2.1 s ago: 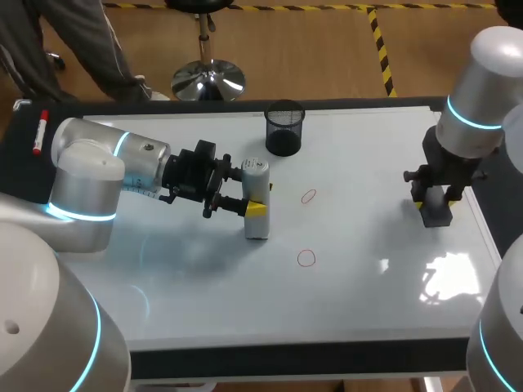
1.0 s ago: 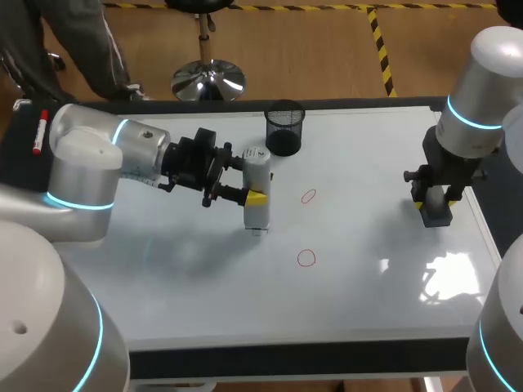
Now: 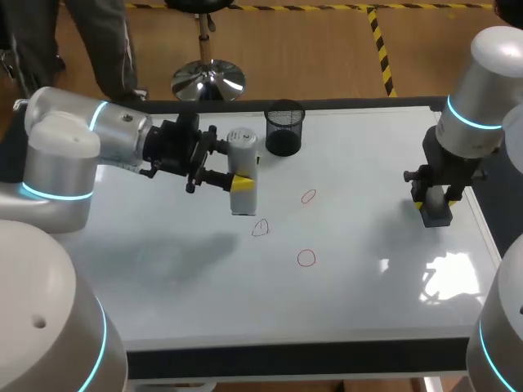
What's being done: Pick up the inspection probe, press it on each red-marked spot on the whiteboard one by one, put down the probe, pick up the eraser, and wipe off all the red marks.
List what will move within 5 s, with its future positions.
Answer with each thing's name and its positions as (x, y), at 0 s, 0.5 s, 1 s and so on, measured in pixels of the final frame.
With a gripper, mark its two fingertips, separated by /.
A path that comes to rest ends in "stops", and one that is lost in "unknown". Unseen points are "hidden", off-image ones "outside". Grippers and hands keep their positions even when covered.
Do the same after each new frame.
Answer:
grey cylindrical inspection probe: (243, 172) (214, 174) (186, 175) (162, 176) (140, 180) (131, 182) stops
dark grey whiteboard eraser: (435, 206) (435, 206) (435, 206) (435, 206) (435, 206) (435, 206) (435, 206) (421, 210) (391, 213) (359, 212) (330, 216)
robot's left gripper: (260, 160)/(255, 180) (238, 159)/(233, 179) (204, 162)/(199, 182) (179, 161)/(174, 183) (156, 167)/(152, 188) (146, 169)/(143, 191) stops
robot's right gripper: (418, 207)/(440, 207) (418, 207)/(440, 207) (418, 207)/(440, 207) (418, 207)/(440, 207) (418, 207)/(440, 207) (418, 207)/(440, 207) (418, 207)/(440, 207) (407, 215)/(429, 215) (377, 216)/(399, 216) (343, 216)/(366, 217) (308, 223)/(331, 223)

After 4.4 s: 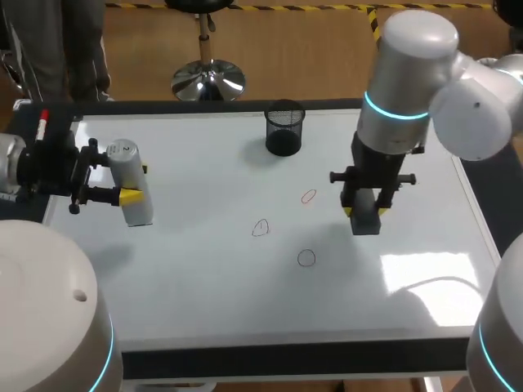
dark grey whiteboard eraser: (364, 212) (336, 215) (307, 219) (285, 221) (281, 220) (279, 221) (268, 224) (251, 228) (237, 233) (233, 237) (237, 237)
robot's right gripper: (350, 215)/(373, 216) (316, 223)/(338, 222) (287, 223)/(310, 224) (271, 223)/(294, 223) (269, 223)/(292, 224) (268, 223)/(292, 223) (258, 224)/(281, 225) (238, 228)/(261, 227) (223, 232)/(245, 232) (219, 238)/(241, 238) (223, 238)/(245, 238)

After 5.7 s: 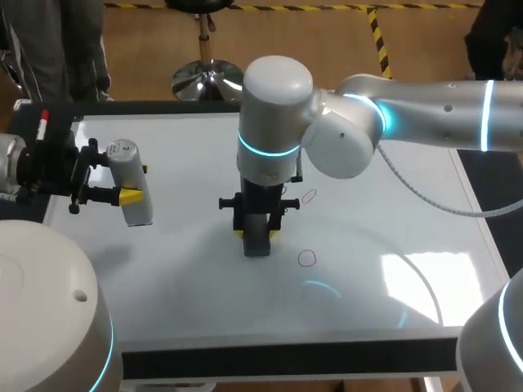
dark grey whiteboard eraser: (256, 234) (275, 233) (260, 225) (235, 225) (242, 225) (250, 226) (265, 223) (273, 221) (280, 218) (285, 216) (289, 217)
robot's right gripper: (244, 237)/(266, 237) (264, 235)/(286, 236) (248, 228)/(270, 227) (223, 227)/(245, 225) (222, 231)/(244, 229) (239, 229)/(261, 228) (256, 228)/(278, 228) (269, 228)/(291, 228) (272, 223)/(295, 223) (273, 219)/(296, 219) (273, 219)/(296, 219)

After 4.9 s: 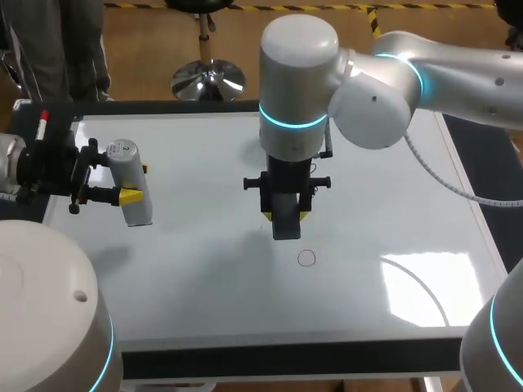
grey cylindrical inspection probe: (130, 183) (130, 183) (130, 183) (130, 183) (130, 183) (130, 183) (130, 183) (130, 183) (133, 187) (154, 193) (185, 198)
dark grey whiteboard eraser: (285, 216) (305, 219) (330, 225) (368, 234) (398, 235) (406, 236) stops
robot's left gripper: (146, 169)/(143, 190) (146, 169)/(143, 190) (146, 169)/(143, 190) (146, 169)/(143, 190) (146, 169)/(143, 190) (146, 169)/(143, 190) (146, 169)/(143, 190) (146, 169)/(143, 190) (146, 173)/(143, 194) (167, 177)/(165, 199) (203, 185)/(201, 207)
robot's right gripper: (273, 219)/(296, 219) (284, 221)/(307, 221) (317, 228)/(342, 228) (352, 237)/(378, 237) (384, 239)/(409, 240) (389, 238)/(414, 240) stops

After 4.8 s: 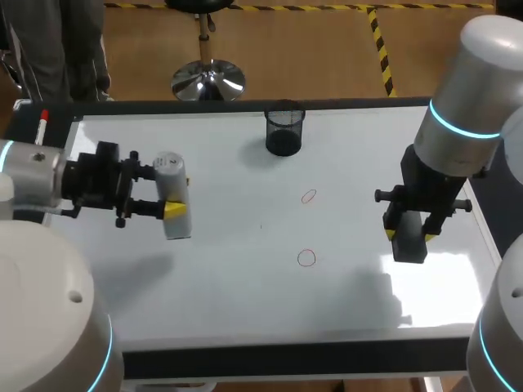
grey cylindrical inspection probe: (173, 196) (202, 201) (226, 203) (251, 211) (275, 211) (293, 212) (302, 214) (305, 219) (305, 221) stops
robot's left gripper: (187, 181)/(185, 203) (217, 186)/(215, 209) (241, 189)/(239, 211) (266, 196)/(264, 219) (290, 197)/(287, 219) (308, 199)/(306, 221) (317, 200)/(315, 222) (321, 206)/(318, 227) (320, 210)/(318, 230) (323, 210)/(321, 231) (324, 211)/(322, 232)

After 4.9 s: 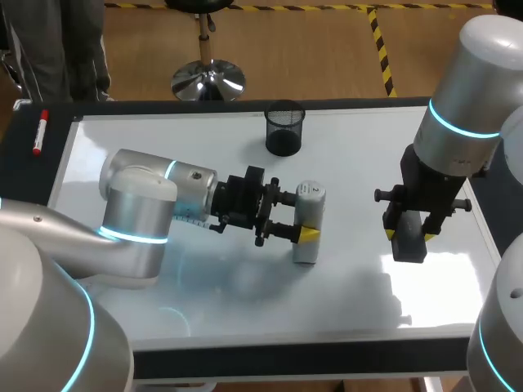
grey cylindrical inspection probe: (308, 222) (308, 222) (308, 222) (308, 221) (308, 216) (307, 205) (304, 198) (296, 192) (270, 190) (243, 189) (227, 188)
robot's left gripper: (324, 211)/(322, 232) (324, 211)/(322, 232) (324, 211)/(322, 232) (325, 212)/(322, 232) (325, 206)/(322, 227) (325, 192)/(322, 213) (329, 182)/(326, 203) (315, 179)/(312, 201) (285, 175)/(282, 197) (257, 175)/(254, 198) (236, 172)/(231, 195)

